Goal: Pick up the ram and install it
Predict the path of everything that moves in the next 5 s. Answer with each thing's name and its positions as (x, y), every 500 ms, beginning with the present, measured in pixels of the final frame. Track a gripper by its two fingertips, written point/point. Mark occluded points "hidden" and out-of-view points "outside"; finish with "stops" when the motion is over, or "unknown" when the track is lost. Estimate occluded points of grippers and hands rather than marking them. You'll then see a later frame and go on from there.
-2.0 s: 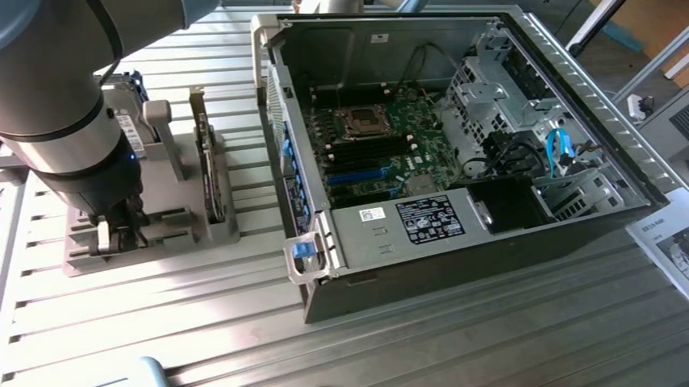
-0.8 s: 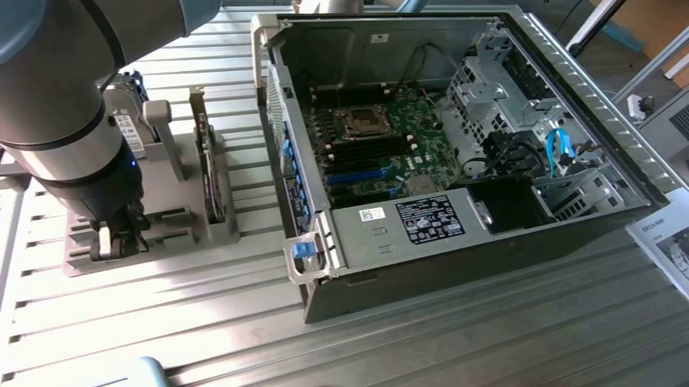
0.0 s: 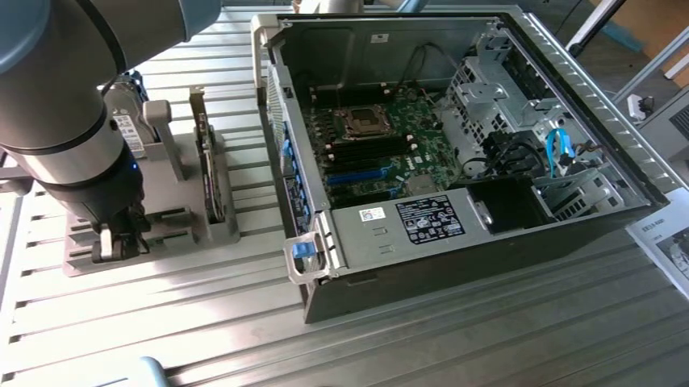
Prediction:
gripper: (142, 231)/(140, 250) (142, 231)/(140, 250) (142, 234)/(141, 248) (141, 240)/(141, 242) (141, 240)/(141, 242) (141, 240)/(141, 242) (141, 239)/(141, 242) (140, 237)/(139, 240) (139, 236)/(139, 239) (137, 233)/(137, 236) (135, 231)/(135, 234)

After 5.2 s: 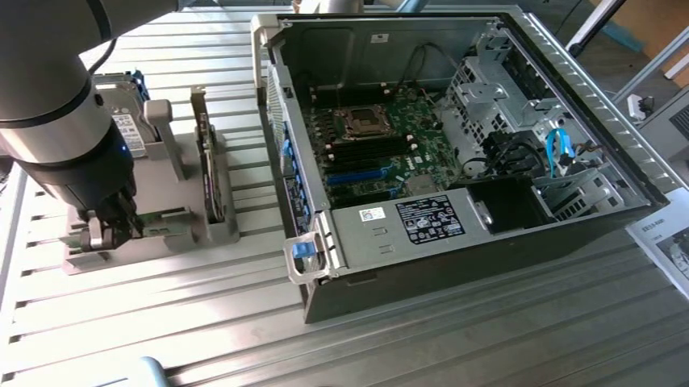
green RAM stick: (121, 234) (119, 232) (116, 228) (112, 224) (108, 220) (104, 217) (101, 213) (98, 209) (93, 204) (87, 198) (81, 190)
gripper: (134, 230)/(134, 233) (133, 228)/(132, 230) (130, 224)/(129, 226) (127, 219)/(126, 222) (123, 215)/(123, 218) (120, 210)/(119, 213) (117, 206)/(117, 209) (114, 202)/(114, 205) (110, 197)/(109, 200) (106, 191)/(105, 194) (100, 183)/(99, 186)

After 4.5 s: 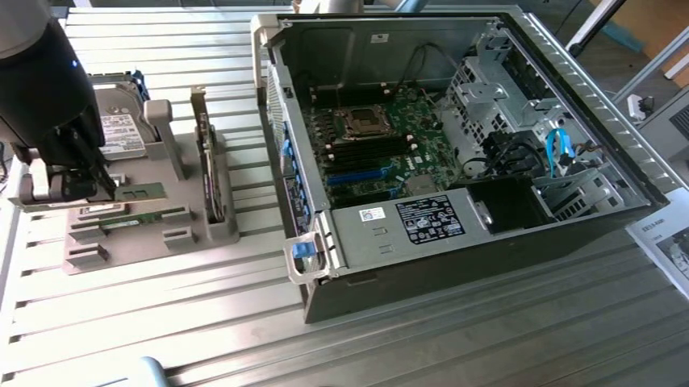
green RAM stick: (87, 198) (81, 190) (76, 184) (72, 179) (69, 175) (68, 172) (71, 172) (81, 171) (99, 168) (117, 166) (136, 163)
gripper: (106, 191)/(105, 194) (100, 183)/(99, 186) (94, 175)/(94, 178) (90, 169)/(89, 172) (85, 163)/(84, 166) (85, 163)/(84, 166) (86, 162)/(85, 166) (96, 161)/(96, 165) (117, 159)/(117, 162) (133, 157)/(133, 160) (151, 155)/(151, 158)

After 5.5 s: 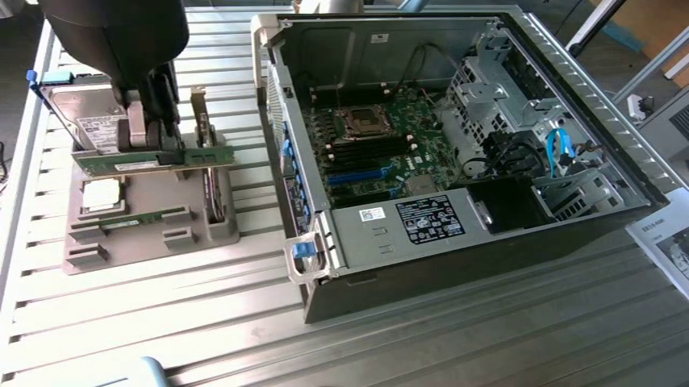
green RAM stick: (154, 160) (171, 158) (191, 156) (211, 154) (231, 152) (248, 150) (264, 148) (280, 146) (296, 144) (312, 142) (324, 141)
gripper: (172, 153)/(172, 156) (186, 151)/(186, 154) (203, 149)/(203, 152) (222, 147)/(222, 150) (245, 145)/(245, 148) (262, 143)/(262, 146) (277, 141)/(277, 144) (294, 139)/(294, 142) (307, 138)/(307, 141) (325, 136)/(325, 139) (338, 134)/(338, 137)

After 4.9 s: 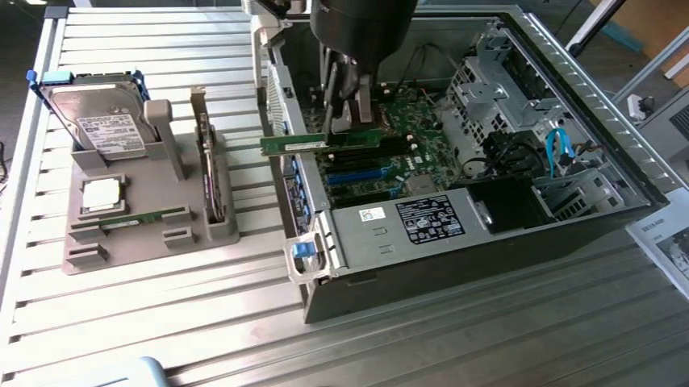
green RAM stick: (321, 142) (337, 140) (352, 137) (366, 135) (383, 134) (397, 132) (411, 131) (424, 130) (436, 128) (454, 126) (468, 123)
gripper: (335, 135)/(336, 137) (351, 133)/(352, 135) (362, 132)/(363, 134) (378, 130)/(379, 132) (394, 128)/(395, 130) (408, 126)/(409, 129) (425, 124)/(426, 127) (437, 123)/(438, 126) (450, 122)/(451, 124) (463, 120)/(464, 123) (480, 118)/(482, 121)

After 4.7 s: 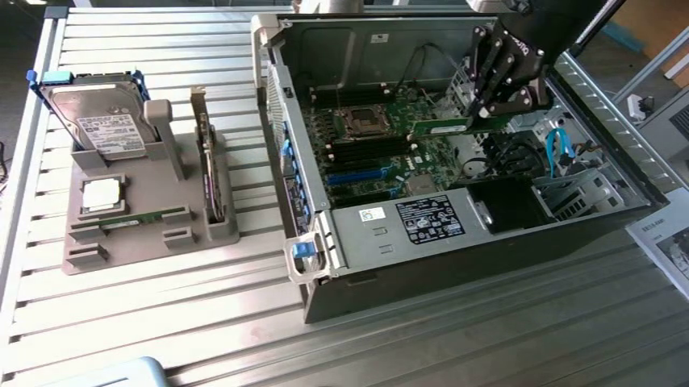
green RAM stick: (461, 125) (472, 122) (477, 116) (470, 103) (464, 91) (462, 93) (459, 95) (457, 97) (454, 100) (447, 105) (439, 112)
gripper: (470, 119)/(471, 122) (486, 118)/(487, 120) (492, 111)/(494, 113) (481, 91)/(482, 93) (477, 84)/(478, 86) (477, 84)/(478, 86) (477, 84)/(478, 86) (475, 88)/(476, 90) (468, 93)/(469, 95) (459, 99)/(460, 101) (453, 105)/(454, 107)

